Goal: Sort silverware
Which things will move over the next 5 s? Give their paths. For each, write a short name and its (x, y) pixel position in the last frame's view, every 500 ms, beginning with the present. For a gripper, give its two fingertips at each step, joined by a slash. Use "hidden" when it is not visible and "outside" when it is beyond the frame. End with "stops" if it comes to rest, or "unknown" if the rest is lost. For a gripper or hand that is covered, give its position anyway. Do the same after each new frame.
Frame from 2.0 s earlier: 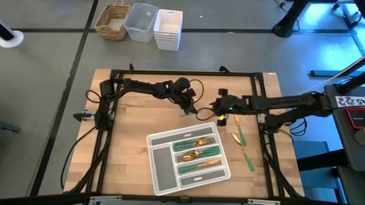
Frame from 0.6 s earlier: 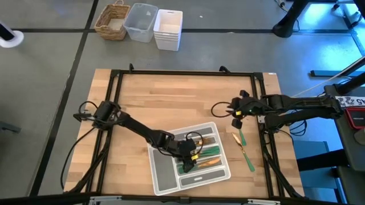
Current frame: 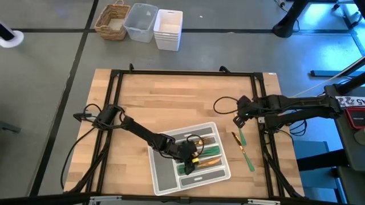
robot's left gripper: (198, 163)/(198, 164) (198, 164)/(198, 167) (202, 153)/(202, 157) (204, 145)/(204, 148) (204, 145)/(204, 148) (204, 138)/(203, 141) (189, 110)/(190, 112) (177, 101)/(177, 104) (180, 102)/(180, 105) (186, 104)/(187, 107) (186, 104)/(187, 107)
robot's right gripper: (237, 114)/(239, 111) (241, 118)/(243, 115) (242, 120)/(245, 118) (236, 120)/(239, 118) (236, 118)/(239, 117) (236, 119)/(239, 118) (224, 117)/(226, 115) (212, 111)/(213, 108) (212, 113)/(214, 112) (223, 118)/(226, 117) (233, 117)/(236, 118)

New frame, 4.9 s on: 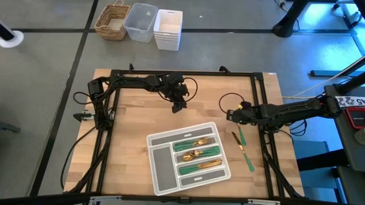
gold knife with green handle: (240, 129) (240, 129) (240, 129) (240, 129) (240, 129) (240, 129) (240, 129) (240, 128) (237, 127) (234, 127) (231, 126)
robot's left gripper: (186, 104)/(187, 107) (186, 104)/(187, 107) (186, 104)/(187, 107) (186, 104)/(187, 107) (193, 109)/(193, 112) (195, 122)/(195, 125) (195, 125)/(194, 128) (195, 125)/(194, 128) (195, 125)/(194, 128) (196, 125)/(195, 128) (206, 123)/(205, 127)
robot's right gripper: (232, 118)/(234, 118) (236, 117)/(239, 118) (237, 125)/(240, 126) (238, 128)/(241, 128) (240, 128)/(243, 128) (238, 129)/(241, 128) (239, 130)/(242, 129) (240, 129)/(241, 129) (236, 127)/(236, 127) (234, 127)/(234, 127) (231, 127)/(231, 127)

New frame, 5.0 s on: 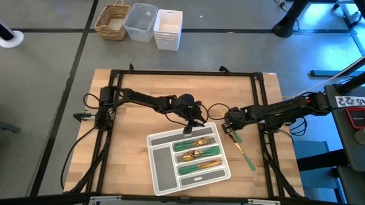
gold knife with green handle: (231, 126) (231, 126) (231, 126) (231, 126) (231, 126) (231, 126) (231, 126) (229, 124) (222, 118) (215, 109) (208, 106)
robot's left gripper: (206, 123)/(205, 127) (213, 120)/(212, 124) (225, 128)/(224, 131) (227, 131)/(226, 135) (228, 132)/(227, 136) (224, 129)/(223, 133) (217, 126)/(217, 130) (212, 127)/(211, 130) (205, 126)/(205, 129) (201, 125)/(200, 128) (199, 128)/(198, 131)
robot's right gripper: (231, 127)/(231, 127) (231, 127)/(231, 127) (230, 127)/(230, 127) (234, 127)/(234, 127) (242, 122)/(242, 122) (239, 125)/(239, 125) (232, 127)/(232, 127) (230, 125)/(230, 125) (222, 119)/(222, 119) (215, 109)/(215, 109) (208, 105)/(208, 105)

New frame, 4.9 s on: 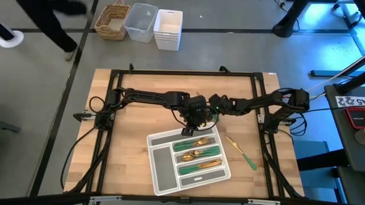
robot's left gripper: (199, 128)/(198, 131) (195, 127)/(194, 130) (195, 119)/(194, 122) (194, 117)/(193, 120) (201, 131)/(200, 135) (201, 134)/(199, 137) (209, 144)/(205, 147) (201, 137)/(198, 141) (198, 125)/(196, 129) (201, 121)/(199, 125) (200, 111)/(198, 115)
robot's right gripper: (208, 106)/(208, 106) (214, 102)/(214, 102) (220, 101)/(220, 101) (215, 102)/(215, 102) (208, 91)/(208, 91) (203, 96)/(203, 96) (193, 96)/(193, 96) (198, 102)/(198, 102) (208, 119)/(208, 119) (221, 122)/(221, 122) (232, 120)/(232, 120)

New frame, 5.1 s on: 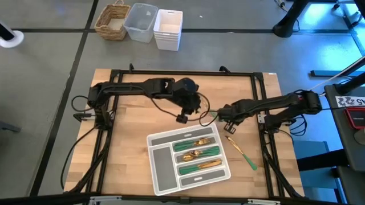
gold knife with green handle: (208, 106) (208, 106) (208, 106) (208, 106) (208, 106) (206, 106) (203, 105) (201, 105) (199, 108) (196, 112) (194, 112)
robot's left gripper: (200, 107)/(199, 111) (208, 99)/(207, 102) (212, 104)/(211, 107) (213, 105)/(212, 108) (213, 108)/(211, 111) (212, 108)/(210, 111) (205, 105)/(205, 108) (201, 110)/(201, 113) (201, 111)/(201, 114) (198, 113)/(198, 116) (197, 111)/(197, 112)
robot's right gripper: (234, 120)/(234, 119) (240, 123)/(240, 123) (233, 122)/(233, 122) (231, 122)/(231, 122) (231, 122)/(231, 122) (231, 122)/(231, 122) (231, 122)/(231, 122) (231, 122)/(231, 122) (228, 125)/(228, 125) (231, 114)/(231, 114) (228, 116)/(228, 116)

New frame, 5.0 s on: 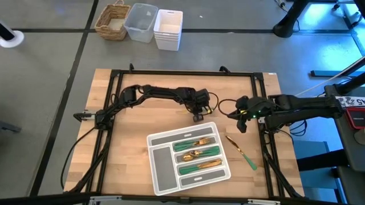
robot's left gripper: (197, 111)/(197, 112) (200, 110)/(200, 110) (202, 108)/(202, 108) (198, 106)/(198, 108) (196, 103)/(196, 107) (194, 104)/(195, 107) (190, 109)/(190, 112) (193, 109)/(193, 111) (196, 108)/(196, 111) (195, 109)/(195, 111) (194, 110)/(194, 111)
robot's right gripper: (228, 116)/(228, 116) (227, 117)/(227, 117) (228, 117)/(228, 117) (228, 117)/(228, 117) (228, 117)/(228, 117) (228, 117)/(228, 117) (228, 117)/(228, 117) (228, 117)/(228, 117) (228, 117)/(228, 117) (229, 117)/(229, 117) (236, 107)/(236, 107)

